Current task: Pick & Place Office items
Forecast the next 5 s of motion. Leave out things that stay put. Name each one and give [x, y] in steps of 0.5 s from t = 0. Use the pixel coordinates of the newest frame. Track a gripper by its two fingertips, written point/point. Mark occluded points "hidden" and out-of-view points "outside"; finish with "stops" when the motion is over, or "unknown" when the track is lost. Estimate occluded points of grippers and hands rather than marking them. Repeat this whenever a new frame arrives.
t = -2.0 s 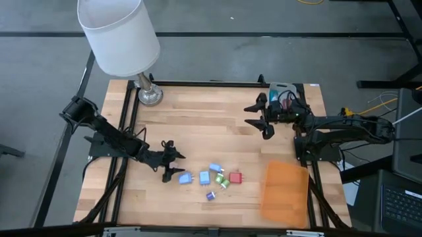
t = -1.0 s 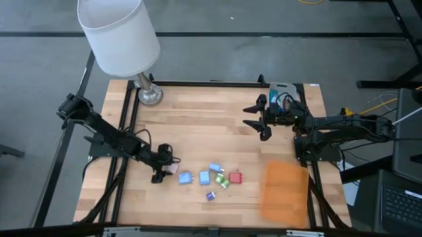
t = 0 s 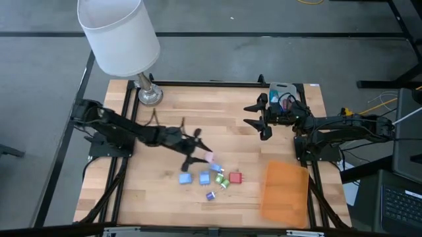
pink charger plug: [209, 157] [239, 165] [256, 172] [261, 172] [257, 166] [231, 139] [222, 118] [219, 107] [225, 109] stops
robot's left gripper: [212, 153]/[210, 161] [245, 162]/[240, 171] [260, 168]/[255, 176] [267, 171]/[261, 179] [262, 165]/[257, 173] [225, 125]/[222, 134] [213, 107]/[214, 115] [219, 102]/[219, 109] [225, 104]/[225, 112] [228, 110]/[228, 118] [228, 107]/[228, 115]
robot's right gripper: [243, 119]/[243, 109] [244, 105]/[247, 95] [248, 94]/[255, 87] [247, 96]/[253, 88] [247, 96]/[253, 88] [248, 101]/[252, 92] [236, 108]/[238, 101] [226, 112]/[227, 104] stops

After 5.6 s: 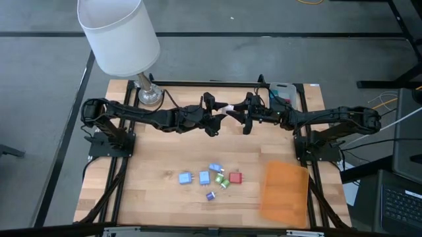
pink charger plug: [228, 110] [229, 103] [249, 107] [259, 134] [268, 157] [274, 174] [278, 185] stops
robot's left gripper: [228, 106]/[228, 114] [221, 103]/[223, 116] [199, 109]/[201, 121] [189, 112]/[192, 124] [189, 112]/[191, 124] [189, 113]/[191, 125] [189, 114]/[192, 126] [188, 131]/[188, 142] [185, 157]/[185, 167] [185, 167]/[185, 178] [185, 175]/[185, 186]
robot's right gripper: [226, 111]/[227, 107] [228, 106]/[230, 102] [246, 110]/[249, 107] [257, 135]/[260, 132] [267, 162]/[269, 159] [278, 178]/[280, 176] [272, 179]/[277, 173] [263, 153]/[267, 146] [254, 139]/[260, 132] [251, 140]/[256, 133] [250, 142]/[255, 134]

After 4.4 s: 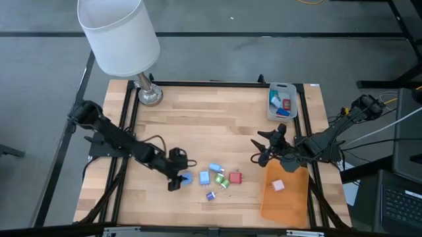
light blue charger plug: [185, 178] [186, 180] [185, 180] [185, 178] [196, 151] [210, 130] [214, 132] [213, 132] [212, 132] [216, 130] [236, 129]
robot's left gripper: [187, 167]/[187, 178] [185, 174]/[185, 185] [183, 175]/[185, 185] [183, 174]/[185, 181] [197, 151]/[197, 156] [213, 130]/[212, 135] [216, 131]/[216, 136] [215, 131]/[215, 136] [214, 129]/[214, 134] [214, 128]/[214, 134] [208, 119]/[209, 130]
robot's right gripper: [251, 140]/[256, 132] [250, 142]/[255, 134] [250, 143]/[255, 135] [250, 143]/[255, 135] [248, 139]/[253, 131] [232, 133]/[235, 124] [217, 138]/[218, 129] [210, 140]/[210, 131] [211, 140]/[211, 131] [211, 136]/[212, 130] [231, 127]/[234, 123]

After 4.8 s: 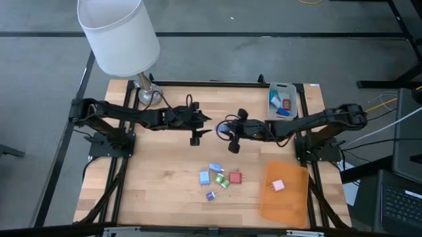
light blue charger plug: [224, 128] [255, 130] [267, 148] [277, 167] [280, 175] [276, 175] stops
robot's left gripper: [212, 120]/[212, 130] [205, 121]/[205, 132] [205, 121]/[205, 132] [205, 121]/[205, 132] [205, 120]/[205, 131] [206, 133]/[205, 143] [212, 157]/[208, 166] [215, 160]/[212, 169] [216, 164]/[213, 173] [216, 162]/[214, 171] [217, 159]/[216, 169]
robot's right gripper: [221, 130]/[222, 125] [252, 132]/[255, 128] [266, 163]/[267, 158] [278, 173]/[280, 170] [278, 176]/[284, 170] [269, 158]/[271, 151] [265, 147]/[269, 141] stops

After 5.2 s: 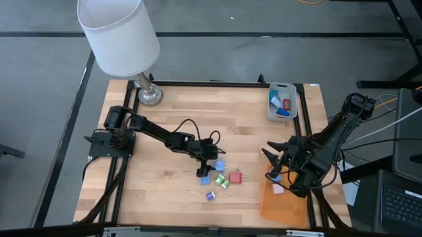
light blue charger plug: [219, 165] [220, 165] [220, 165] [225, 159] [226, 153] [222, 151] [223, 144] [223, 147] stops
robot's left gripper: [217, 158]/[215, 170] [221, 157]/[221, 170] [217, 159]/[218, 171] [220, 156]/[220, 166] [230, 150]/[227, 157] [222, 152]/[217, 156] [224, 144]/[218, 148] stops
robot's right gripper: [262, 149]/[266, 142] [262, 149]/[266, 142] [261, 150]/[265, 144] [261, 150]/[265, 143] [257, 144]/[262, 137] [239, 146]/[241, 138] [233, 153]/[234, 145] [230, 149]/[231, 140] [229, 155]/[230, 142] [228, 155]/[228, 141] [217, 157]/[216, 143]

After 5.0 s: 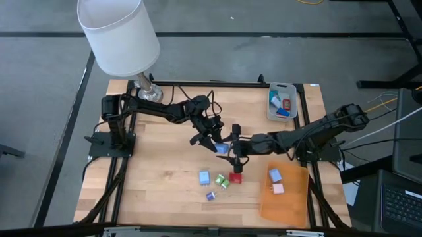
light blue charger plug: [222, 147] [222, 147] [233, 150] [245, 153] [258, 159] [275, 168] [287, 175] [290, 178] hidden hidden hidden
robot's left gripper: [224, 147]/[218, 151] [223, 148]/[217, 152] [224, 146]/[218, 150] [228, 127]/[221, 135] [227, 116]/[221, 124] [226, 117]/[220, 124] [226, 117]/[220, 125] [224, 119]/[219, 126] [224, 120]/[221, 129] [216, 117]/[215, 128] [202, 142]/[195, 151]
robot's right gripper: [217, 157]/[216, 143] [217, 154]/[217, 143] [218, 151]/[218, 144] [231, 146]/[232, 140] [256, 166]/[258, 161] [272, 178]/[274, 173] [287, 182]/[291, 178] [287, 182]/[294, 176] [270, 172]/[275, 165] [258, 141]/[265, 134] [248, 139]/[256, 133]

